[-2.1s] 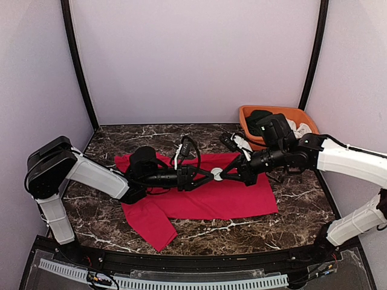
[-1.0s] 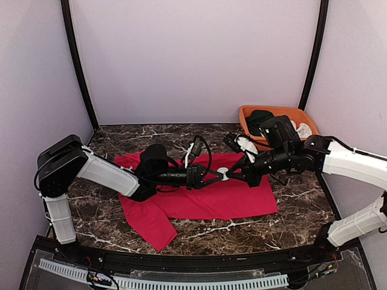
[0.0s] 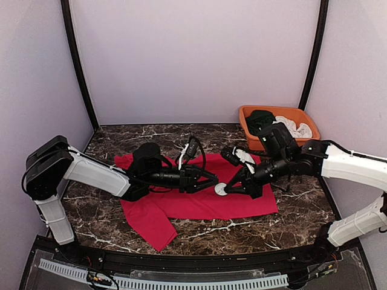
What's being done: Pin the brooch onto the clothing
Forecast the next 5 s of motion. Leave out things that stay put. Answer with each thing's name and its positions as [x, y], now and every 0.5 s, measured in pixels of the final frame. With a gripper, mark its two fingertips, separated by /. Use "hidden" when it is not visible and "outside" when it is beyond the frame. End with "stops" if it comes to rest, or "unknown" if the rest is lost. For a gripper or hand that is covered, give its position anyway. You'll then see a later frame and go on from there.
round white brooch: [221, 189] [220, 190] [220, 192] [220, 189] [221, 179] [222, 172] [223, 165] [221, 160] [224, 161] [218, 161] [214, 161]
robot's left gripper: [216, 178]/[217, 182] [217, 187]/[217, 190] [218, 189]/[218, 190] [218, 185]/[218, 185] [217, 177]/[217, 177] [216, 176]/[216, 176] [195, 157]/[200, 163] [179, 136]/[192, 151] [189, 148]/[196, 164] [190, 158]/[194, 168] [195, 163]/[196, 163]
robot's right gripper: [225, 190]/[226, 189] [225, 192]/[225, 192] [224, 193]/[224, 193] [222, 192]/[223, 189] [225, 185]/[226, 183] [223, 182]/[222, 181] [226, 174]/[226, 173] [221, 157]/[221, 157] [226, 161]/[226, 161] [220, 158]/[220, 159] [216, 163]/[216, 163]

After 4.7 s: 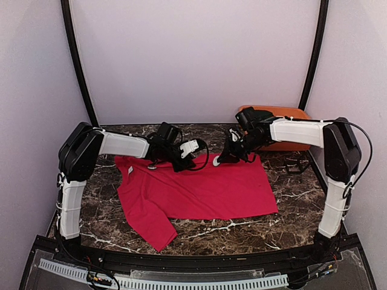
round white brooch: [216, 161] [213, 161] [210, 164] [210, 165] [212, 168] [211, 168] [211, 170] [211, 168] stops
robot's left gripper: [192, 159]/[195, 166] [196, 164]/[197, 165] [198, 164]/[200, 168] [200, 164]/[202, 171] [200, 164]/[201, 169] [200, 163]/[201, 167] [201, 165]/[202, 167] [204, 167]/[204, 168] stops
robot's right gripper: [219, 161]/[219, 161] [214, 161]/[214, 161] [213, 163]/[213, 163] [213, 164]/[214, 165] [214, 167]/[214, 167] [213, 167]/[213, 167] [214, 168]/[215, 169] [213, 166]/[214, 166] [213, 165]/[214, 166] [215, 161]/[216, 161] [215, 166]/[216, 167]

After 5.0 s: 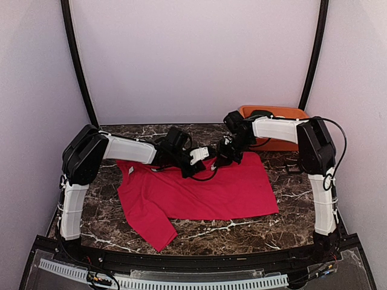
robot's right gripper: [215, 166]/[216, 166] [214, 166]/[215, 166] [214, 165]/[214, 165] [212, 165]/[213, 165] [211, 166]/[212, 167] [209, 168]/[209, 168] [209, 169]/[210, 170] [209, 170]/[209, 170] [212, 168]/[213, 168] [219, 162]/[220, 162] [221, 165]/[222, 166]

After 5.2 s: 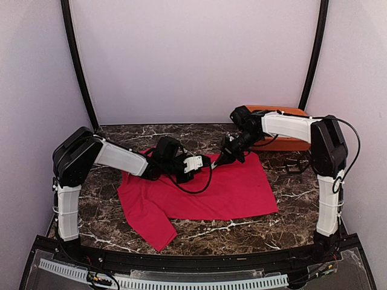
round white brooch: [213, 165] [212, 168] [212, 170] [211, 169] [213, 169] [213, 162] [212, 164] [211, 165] [212, 169] [214, 177] [213, 179]
robot's right gripper: [215, 165]/[216, 165] [210, 170]/[211, 171] [211, 170]/[212, 170] [211, 169]/[212, 169] [213, 170]/[213, 170] [218, 159]/[218, 160] [219, 155]/[220, 155] [214, 167]/[214, 167] [212, 169]/[213, 169] [214, 175]/[214, 175] [218, 172]/[218, 172]

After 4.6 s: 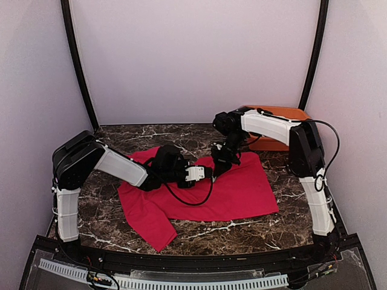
round white brooch: [214, 178] [212, 179] [211, 178] [213, 171] [212, 170] [212, 171] stops

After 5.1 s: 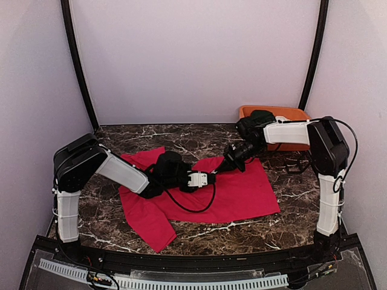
round white brooch: [213, 172] [213, 170] [214, 171] [214, 174] [222, 164] [219, 163] [217, 169] [215, 173] [215, 176] hidden hidden
robot's right gripper: [216, 171]/[217, 172] [217, 171]/[217, 172] [214, 168]/[215, 169] [216, 177]/[217, 177] [224, 163]/[224, 163] [221, 162]/[222, 162] [219, 167]/[220, 167] [217, 170]/[218, 170] [216, 176]/[217, 176] [215, 177]/[216, 177] [211, 180]/[212, 180]

